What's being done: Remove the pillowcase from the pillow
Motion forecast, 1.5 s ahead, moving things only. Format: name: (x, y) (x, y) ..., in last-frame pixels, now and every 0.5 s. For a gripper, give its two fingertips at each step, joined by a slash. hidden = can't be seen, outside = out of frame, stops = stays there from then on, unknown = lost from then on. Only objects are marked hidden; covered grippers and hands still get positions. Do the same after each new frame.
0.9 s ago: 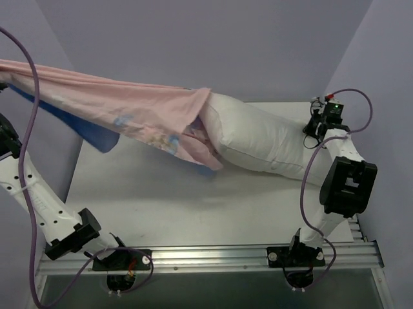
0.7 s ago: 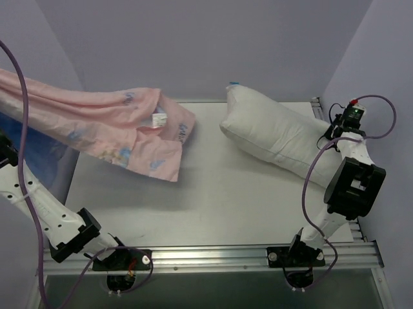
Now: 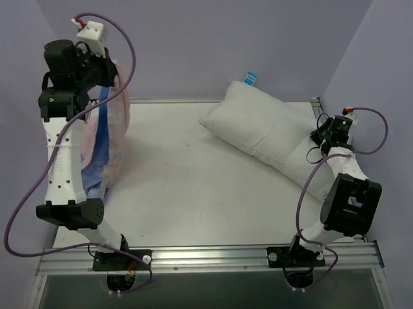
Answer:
pink and blue pillowcase: (103, 136) (124, 148) (133, 153) (133, 153)
white pillow: (275, 136) (274, 140) (272, 144) (270, 147)
robot's left gripper: (118, 68)/(118, 68) (133, 131)/(150, 140) (103, 174)/(125, 183) (98, 183)/(121, 191)
robot's right gripper: (312, 134)/(313, 134) (297, 127)/(315, 139) (291, 135)/(312, 146) (282, 145)/(304, 153)

